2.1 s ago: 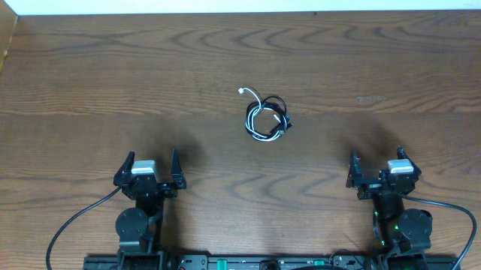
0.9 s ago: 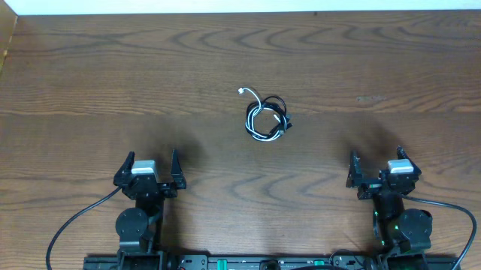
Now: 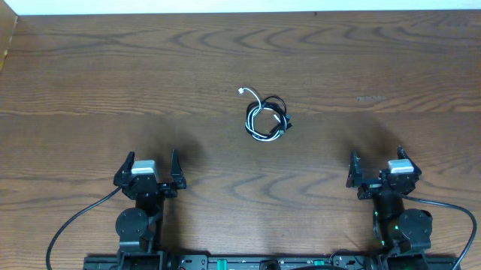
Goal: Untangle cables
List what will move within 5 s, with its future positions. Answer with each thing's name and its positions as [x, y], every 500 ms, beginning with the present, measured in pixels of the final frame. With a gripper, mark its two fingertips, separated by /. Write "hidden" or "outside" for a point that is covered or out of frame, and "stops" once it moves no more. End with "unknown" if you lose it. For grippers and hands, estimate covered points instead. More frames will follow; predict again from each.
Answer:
white cable: [262, 119] [262, 119] [262, 119] [262, 119] [262, 119] [262, 119] [262, 119] [262, 119] [262, 119] [261, 101] [250, 84]
black cable: [269, 117] [269, 117] [269, 117] [269, 117] [269, 117] [269, 117] [269, 117] [269, 117] [269, 117] [268, 101] [256, 86]
robot's left gripper: [135, 153]/[175, 152] [135, 153]/[175, 152] [147, 148]/[186, 153] [170, 110]/[208, 124] [211, 92]/[244, 103] [225, 94]/[247, 101] [234, 105]/[251, 107] [235, 113]/[252, 114] [249, 125]/[253, 126] [246, 103]/[247, 103] [230, 90]/[232, 90]
robot's right gripper: [353, 153]/[395, 149] [351, 150]/[394, 144] [347, 150]/[391, 139] [341, 124]/[385, 103] [317, 79]/[349, 60] [294, 62]/[312, 52] [291, 64]/[305, 64] [291, 63]/[307, 63] [292, 63]/[308, 65] [293, 65]/[309, 66] [268, 69]/[282, 68]

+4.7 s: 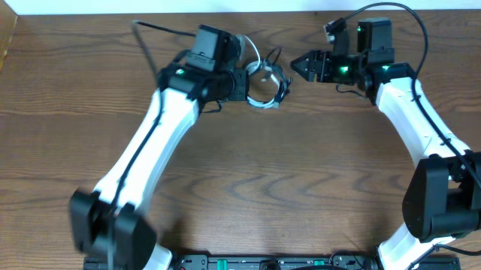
white cable: [260, 78] [244, 88] [250, 103] [239, 97] [229, 91] [223, 84] [226, 76] [228, 68] [235, 67] [251, 75] [267, 84]
black cable: [269, 80] [250, 89] [255, 106] [246, 100] [237, 94] [232, 87] [232, 77] [232, 67] [238, 65] [254, 73] [270, 82]
robot's left gripper: [244, 83]/[245, 83] [225, 91]/[227, 91] [231, 103]/[232, 103] [209, 92]/[210, 92] [207, 90]/[208, 90] [206, 89]/[207, 89] [200, 86]/[201, 86] [206, 77]/[207, 76] [218, 76]/[220, 75] [228, 83]/[230, 82] [251, 92]/[252, 91]
robot's right gripper: [290, 64]/[305, 66] [267, 68]/[282, 68] [265, 68]/[281, 68] [263, 71]/[277, 70] [255, 77]/[265, 73] [258, 77]/[269, 74] [266, 73]/[273, 70] [258, 85]/[259, 85] [261, 87]/[261, 87] stops

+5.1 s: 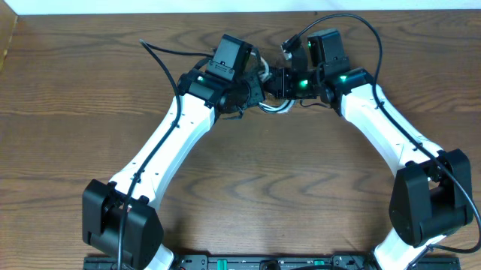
white cable: [274, 89] [268, 85] [260, 88] [247, 75] [246, 64] [244, 55] stops
black cable: [276, 88] [271, 83] [263, 90] [254, 75] [254, 63] [252, 52] stops
robot's left gripper: [257, 95]/[258, 94] [252, 92]/[253, 92] [241, 91]/[243, 91] [231, 83]/[232, 82] [231, 70]/[232, 69] [231, 64]/[231, 63] [232, 65]/[232, 63] [239, 67]/[239, 65] stops
robot's right gripper: [264, 87]/[264, 87] [259, 77]/[262, 77] [272, 67]/[280, 68] [281, 66]/[292, 70] [282, 68]/[294, 72] [279, 66]/[291, 68] [261, 71]/[271, 68] [265, 58]/[275, 57] [286, 57]/[291, 55] [273, 64]/[280, 61] [268, 61]/[271, 60]

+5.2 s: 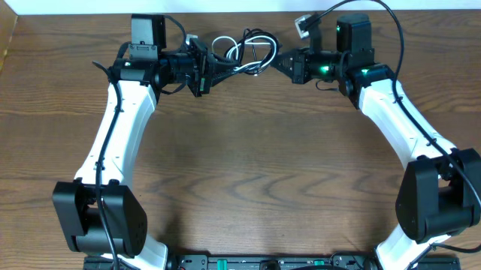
white cable: [247, 54] [256, 59] [257, 78] [259, 98] [251, 88] [250, 81] [246, 83] [249, 87] [262, 83] [264, 87] [267, 91]
black cable: [254, 52] [264, 67] [259, 83] [254, 99] [250, 95] [248, 91] [245, 93] [247, 97] [257, 92] [259, 97] [263, 100]
robot's left gripper: [237, 66]/[237, 65] [246, 61]/[246, 60] [251, 89]/[252, 89] [243, 102]/[243, 103] [240, 78]/[241, 78] [234, 74]/[235, 72] [236, 74]/[237, 73] [234, 74]/[236, 70] [230, 81]/[240, 78] [242, 75]/[252, 74] [249, 74]/[259, 74]
robot's right gripper: [273, 63]/[273, 63] [289, 68]/[289, 68] [291, 53]/[291, 53] [281, 57]/[299, 58] [264, 68]/[277, 66] [255, 79]/[261, 72] [239, 91]/[244, 84] [245, 85]/[245, 85] [259, 78]/[259, 78] [266, 79]/[266, 79] [267, 83]/[267, 83]

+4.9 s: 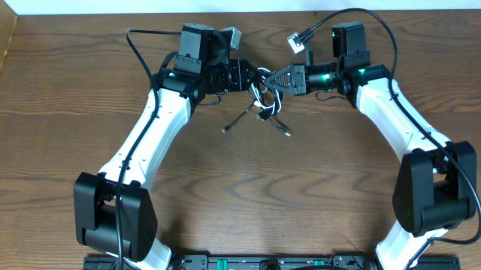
white cable: [267, 91] [268, 90] [269, 90] [273, 90] [279, 90] [277, 91] [274, 93] [276, 94] [277, 96] [286, 98] [288, 97]
black cable: [263, 100] [264, 99] [265, 98] [270, 97] [276, 95] [274, 96] [272, 97] [275, 97] [277, 99] [285, 102] [286, 102]
robot's left gripper: [249, 74]/[258, 73] [251, 81]/[259, 81] [256, 82]/[265, 83] [258, 72]/[268, 71] [265, 72]/[274, 71] [269, 72]/[270, 71] [266, 73]/[267, 72] [272, 78]/[273, 78] [267, 85]/[268, 85] [262, 99]/[271, 99] [279, 101]/[290, 101]
robot's right gripper: [266, 82]/[266, 82] [269, 82]/[269, 82] [268, 81]/[268, 81] [271, 79]/[271, 79] [272, 79]/[272, 79] [271, 81]/[271, 81] [270, 83]/[270, 83] [271, 84]/[271, 84] [274, 87]/[274, 87] [284, 86]/[284, 86] [284, 86]/[284, 86]

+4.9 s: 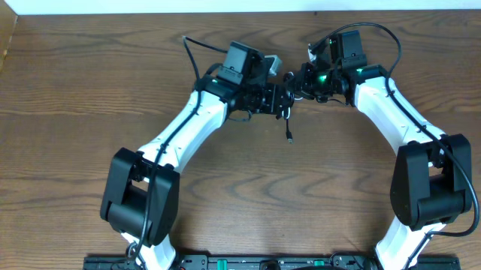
white cable: [288, 97] [288, 97] [288, 99] [286, 97] [292, 95] [284, 94] [264, 93] [248, 92] [244, 93] [242, 94] [239, 96]
black cable: [286, 102] [286, 102] [288, 102] [287, 100] [291, 94] [284, 92] [269, 92] [256, 94] [252, 96] [247, 98] [240, 100]
robot's left gripper: [280, 102]/[291, 103] [274, 96]/[286, 95] [275, 99]/[287, 98] [276, 103]/[287, 101] [274, 104]/[276, 104] [242, 89]/[244, 88] [238, 77]/[239, 77] [241, 73]/[242, 73] stops
robot's right gripper: [284, 86]/[284, 86] [284, 86]/[284, 86] [285, 86]/[285, 86] [281, 84]/[281, 84] [303, 76]/[303, 76] [330, 76]/[332, 78] [321, 63]/[333, 74] [284, 68]/[293, 73] [275, 68]/[284, 72] [256, 76]/[264, 77] [239, 87]/[248, 87]

